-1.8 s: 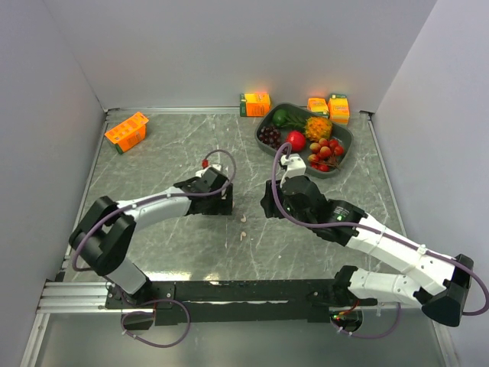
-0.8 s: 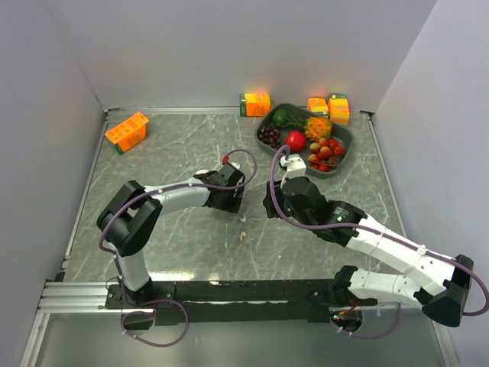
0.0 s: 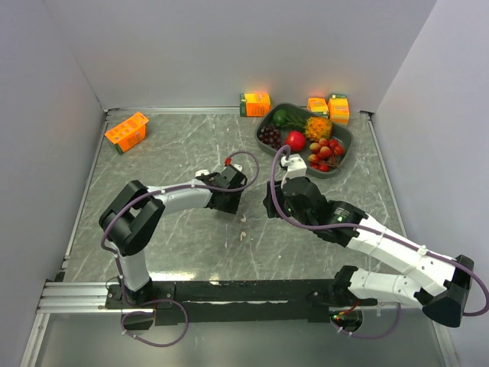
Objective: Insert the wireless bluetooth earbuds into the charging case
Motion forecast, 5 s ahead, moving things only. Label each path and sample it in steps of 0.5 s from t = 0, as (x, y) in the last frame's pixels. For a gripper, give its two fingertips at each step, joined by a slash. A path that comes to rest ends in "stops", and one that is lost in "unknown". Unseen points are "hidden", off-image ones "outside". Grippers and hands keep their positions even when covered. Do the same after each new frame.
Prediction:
robot's left gripper: (218, 206)/(232, 210) (213, 202)/(227, 205) (220, 200)/(230, 211) (231, 200)/(240, 216) (231, 201)/(240, 216) (229, 200)/(238, 215) stops
robot's right gripper: (264, 201)/(279, 197) (265, 194)/(280, 191) (247, 190)/(268, 181) (233, 201)/(253, 190) (229, 206)/(249, 195) (232, 205)/(252, 195) (234, 204)/(253, 195) (236, 201)/(256, 193) (236, 201)/(255, 194) (228, 205)/(240, 200) (230, 202)/(236, 200)

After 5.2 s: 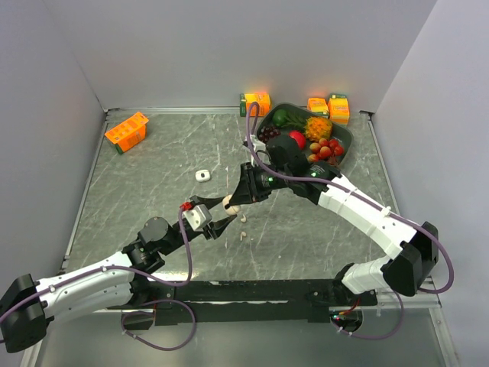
robot's left gripper: (226, 199)/(236, 215) (228, 198)/(238, 213) (229, 195)/(241, 214) (230, 196)/(244, 223) (234, 203)/(242, 220) (235, 202)/(243, 217) stops
robot's right gripper: (231, 202)/(234, 201) (232, 202)/(236, 200) (233, 201)/(236, 200) (233, 206)/(237, 204) (234, 207)/(237, 205) (233, 206)/(237, 204) (228, 206)/(239, 201) (226, 205)/(240, 199) (229, 203)/(241, 198) (232, 203)/(244, 199) (237, 200)/(250, 196)

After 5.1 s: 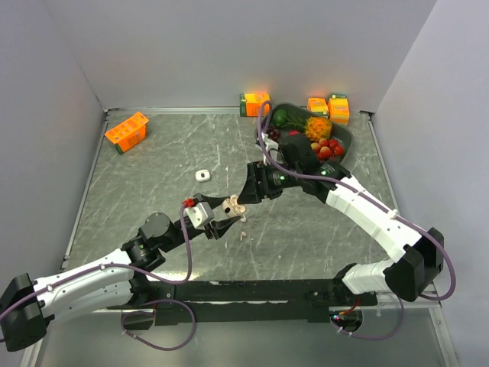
beige charging case: (233, 206) (233, 205) (233, 203) (236, 202) (242, 201) (250, 201) (250, 208) (245, 217) (245, 219) (245, 220) (231, 215)
robot's left gripper: (231, 200)/(240, 216) (230, 198)/(239, 213) (230, 197)/(240, 212) (231, 196)/(242, 213) (221, 191)/(239, 215) (234, 200)/(245, 226) (243, 208)/(249, 234) (247, 215)/(250, 235) (248, 221)/(249, 231) (248, 224)/(249, 231) (235, 222)/(236, 228)
robot's right gripper: (238, 201)/(251, 197) (236, 195)/(243, 192) (235, 197)/(240, 196) (238, 197)/(238, 197) (246, 188)/(246, 188) (255, 191)/(255, 191) (252, 200)/(252, 199) (246, 206)/(246, 206) (245, 210)/(245, 209) (242, 216)/(247, 199) (257, 186)/(275, 172)

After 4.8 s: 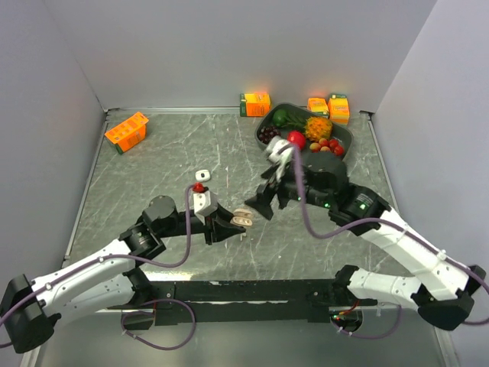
beige charging case: (242, 218) (215, 212) (208, 210) (205, 209) (205, 209) (205, 209) (205, 209) (205, 209) (204, 209) (205, 207) (207, 205)
robot's left gripper: (244, 222)/(245, 229) (218, 216)/(221, 222) (212, 213)/(215, 218) stops
robot's right gripper: (245, 201)/(260, 176) (257, 219)/(267, 215) (244, 224)/(257, 222) (236, 233)/(250, 231) (238, 232)/(250, 230) (237, 233)/(247, 232) (240, 233)/(246, 232) (241, 233)/(244, 233) (248, 229)/(251, 228) (253, 215)/(256, 214) (261, 191)/(264, 191)

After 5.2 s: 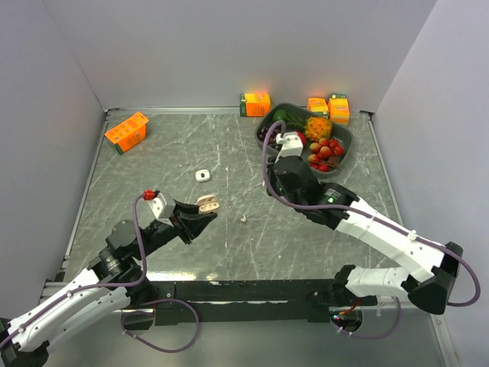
beige charging case: (208, 203) (211, 202) (215, 201) (218, 199) (219, 199) (219, 198) (224, 195) (230, 191) (234, 190) (237, 189) (227, 190)
robot's left gripper: (212, 208)/(216, 213) (219, 204)/(223, 209) (220, 203)/(224, 208) (222, 203)/(226, 208) (221, 202)/(225, 208) (222, 202)/(225, 207) (229, 198)/(233, 203) (234, 194)/(237, 200) (236, 194)/(239, 199) (240, 194)/(243, 199) (230, 189)/(234, 194)
robot's right gripper: (266, 177)/(270, 176) (272, 162)/(276, 161) (263, 162)/(266, 162) (264, 164)/(267, 164) (261, 167)/(264, 168) (267, 163)/(270, 163) (262, 169)/(265, 167) (265, 165)/(268, 164) (247, 174)/(248, 173) (242, 177)/(242, 177) (261, 168)/(261, 168)

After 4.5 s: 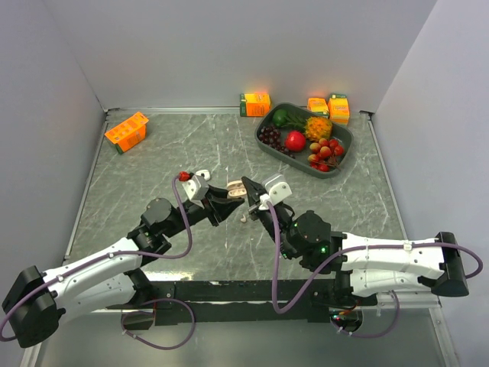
beige charging case: (237, 189) (226, 190) (216, 190) (205, 191) stops
robot's left gripper: (240, 194)/(243, 199) (230, 189)/(234, 194) (209, 191)/(214, 194) (208, 195)/(213, 198) stops
robot's right gripper: (242, 177)/(242, 177) (262, 167)/(262, 167) (272, 213)/(285, 210) (277, 227)/(283, 225) (285, 232)/(285, 232) (283, 231)/(283, 231) (268, 213)/(269, 213) (270, 222)/(284, 219) (270, 222)/(281, 221) (274, 222)/(276, 222) (277, 203)/(277, 203)

